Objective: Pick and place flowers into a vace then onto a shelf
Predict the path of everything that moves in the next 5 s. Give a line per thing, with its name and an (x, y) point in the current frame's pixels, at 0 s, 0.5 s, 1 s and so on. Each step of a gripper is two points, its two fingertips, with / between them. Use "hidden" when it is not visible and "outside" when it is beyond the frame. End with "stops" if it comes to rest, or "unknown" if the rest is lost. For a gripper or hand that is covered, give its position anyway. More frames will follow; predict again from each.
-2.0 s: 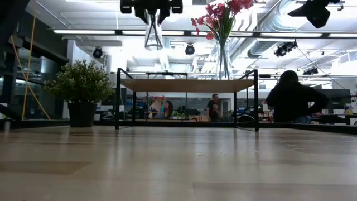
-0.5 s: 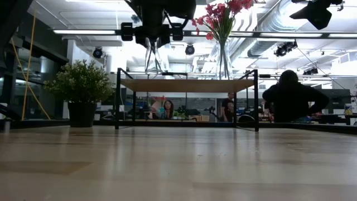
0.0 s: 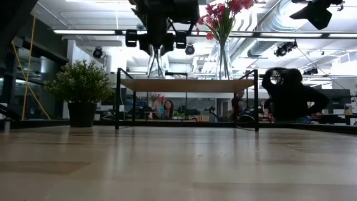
left gripper: (151, 55)/(161, 55) (153, 59)/(164, 59) (152, 63)/(166, 63) (152, 63)/(166, 63) (152, 63)/(166, 64) (152, 63)/(166, 64) (152, 63)/(166, 65) (152, 64)/(166, 65) (152, 60)/(169, 62) (151, 56)/(172, 59) (151, 52)/(173, 56)

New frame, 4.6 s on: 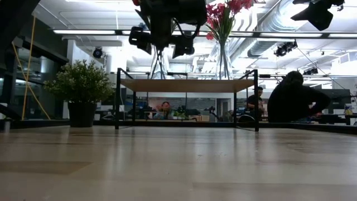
left gripper: (151, 55)/(172, 59) (151, 51)/(173, 56) (151, 47)/(173, 53) (151, 31)/(170, 29) outside outside outside outside outside (73, 26)/(81, 5) (74, 29)/(80, 6)

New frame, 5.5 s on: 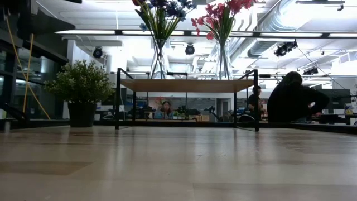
left gripper: (76, 27)/(82, 2) (93, 29)/(98, 5) (109, 31)/(115, 9) (121, 34)/(127, 13) (115, 39)/(122, 21) (114, 38)/(122, 23) (113, 37)/(120, 20) (109, 39)/(116, 22) (103, 45)/(114, 32) (99, 50)/(111, 39) (94, 48)/(101, 35)
right gripper: outside outside outside outside (328, 0)/(342, 0) (320, 0)/(335, 0) (301, 9)/(318, 0) (285, 24)/(300, 10) (277, 36)/(289, 23) stops

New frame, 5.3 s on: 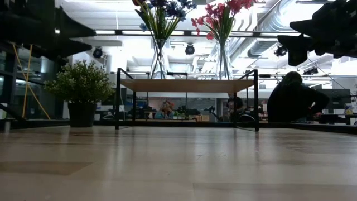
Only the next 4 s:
left gripper: (92, 47)/(96, 33) (90, 58)/(93, 45) (90, 57)/(87, 43) (90, 55)/(84, 40) stops
right gripper: (277, 37)/(289, 24) (282, 36)/(298, 25) (293, 31)/(318, 27) (299, 32)/(325, 32) (300, 35)/(323, 35) stops

